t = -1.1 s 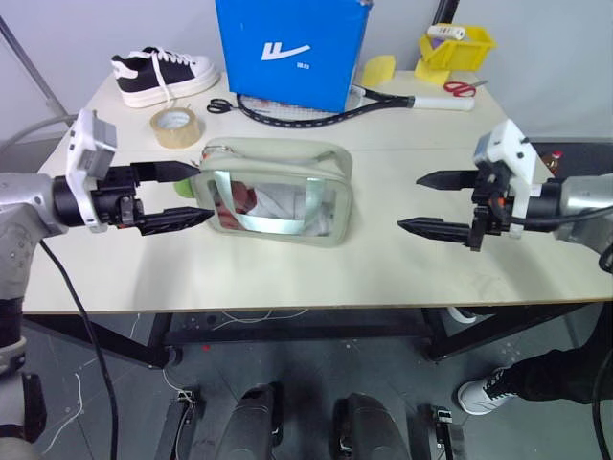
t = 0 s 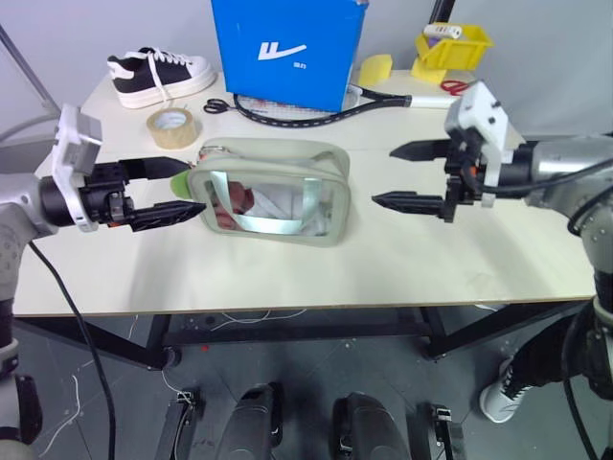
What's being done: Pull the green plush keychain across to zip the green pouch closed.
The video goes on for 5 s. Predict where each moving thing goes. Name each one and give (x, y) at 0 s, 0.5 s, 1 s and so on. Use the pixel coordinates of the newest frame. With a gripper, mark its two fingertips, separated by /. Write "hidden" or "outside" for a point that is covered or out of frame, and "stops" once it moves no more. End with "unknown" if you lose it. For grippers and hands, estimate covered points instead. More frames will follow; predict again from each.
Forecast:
green zippered pouch: (272, 190) (272, 190) (272, 190) (286, 223) (291, 229) (291, 231) (292, 229) stops
green plush keychain: (189, 182) (189, 182) (189, 182) (193, 209) (195, 220) (196, 220) (194, 215) (222, 159) (263, 178) stops
left gripper: (192, 167)/(207, 206) (180, 156)/(194, 199) (183, 158)/(197, 202) (188, 161)/(202, 205) (189, 181)/(202, 222) (188, 202)/(199, 235) (190, 218)/(193, 223) (214, 159)/(219, 164) (234, 168)/(247, 204) (208, 209)/(216, 224) (212, 209)/(219, 217)
right gripper: (389, 153)/(371, 197) (266, 127)/(251, 172) (278, 164)/(272, 175) (296, 193)/(291, 205) (324, 208)/(320, 224) (351, 218)/(347, 235) (356, 214)/(348, 228) (354, 211)/(345, 225) (350, 208)/(341, 222) (344, 194)/(334, 217) (312, 147)/(301, 195)

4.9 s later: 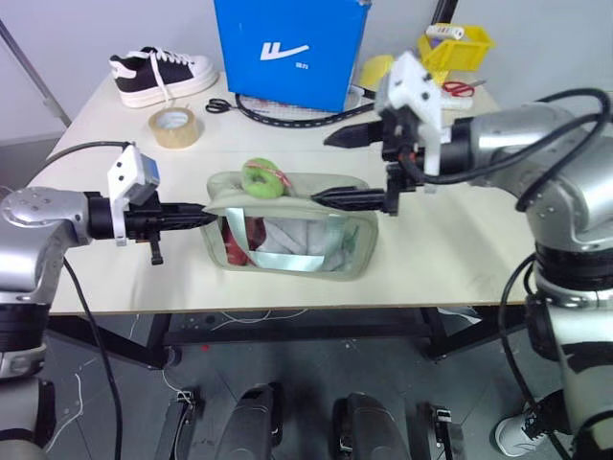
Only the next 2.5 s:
green plush keychain: (263, 178) (263, 177) (391, 174) (426, 203) (405, 227) (385, 251)
left gripper: (212, 209)/(218, 217) (213, 209)/(220, 217) (214, 209)/(220, 217) (217, 207)/(225, 219) (219, 199)/(228, 218) (220, 191)/(231, 218)
right gripper: (323, 142)/(310, 197) (271, 166)/(264, 185) (388, 164)/(381, 172) (435, 176)/(424, 186) (431, 170)/(413, 189) (428, 164)/(401, 191)

